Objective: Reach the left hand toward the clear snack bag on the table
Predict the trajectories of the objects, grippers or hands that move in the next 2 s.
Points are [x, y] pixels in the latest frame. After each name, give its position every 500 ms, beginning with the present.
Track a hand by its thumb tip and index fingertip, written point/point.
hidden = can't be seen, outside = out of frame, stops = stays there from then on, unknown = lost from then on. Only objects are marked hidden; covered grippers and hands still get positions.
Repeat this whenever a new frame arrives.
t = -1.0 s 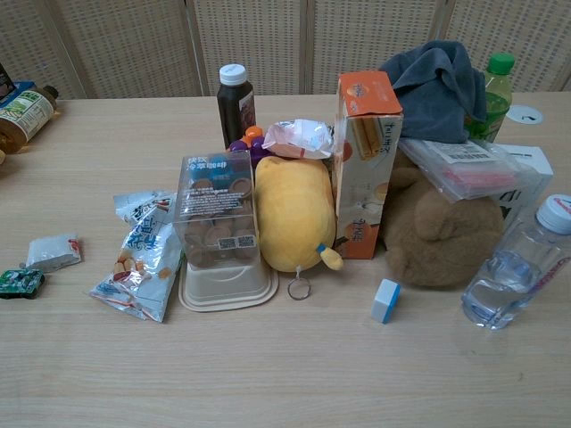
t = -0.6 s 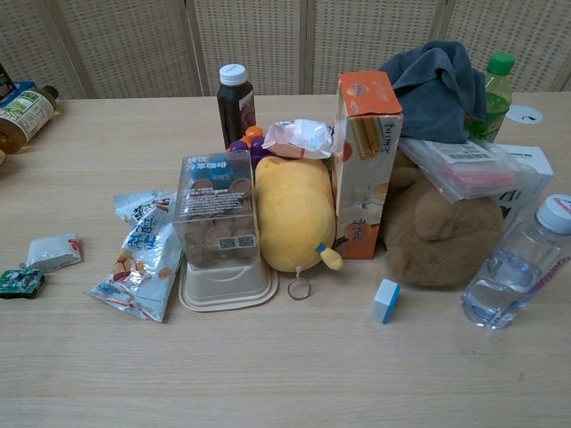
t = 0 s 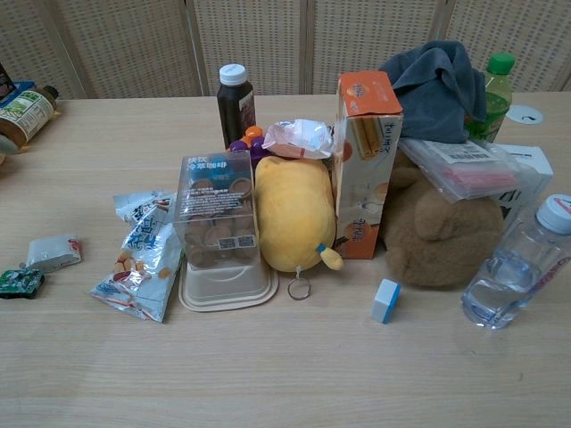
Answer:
light blue snack bag: [142, 258] [142, 258] [142, 258] [149, 267] [112, 205]
left robot hand: [0, 245]/[19, 150] [54, 235]/[136, 153] [120, 250]/[188, 175] [128, 246]/[181, 198] [79, 181]/[125, 145]

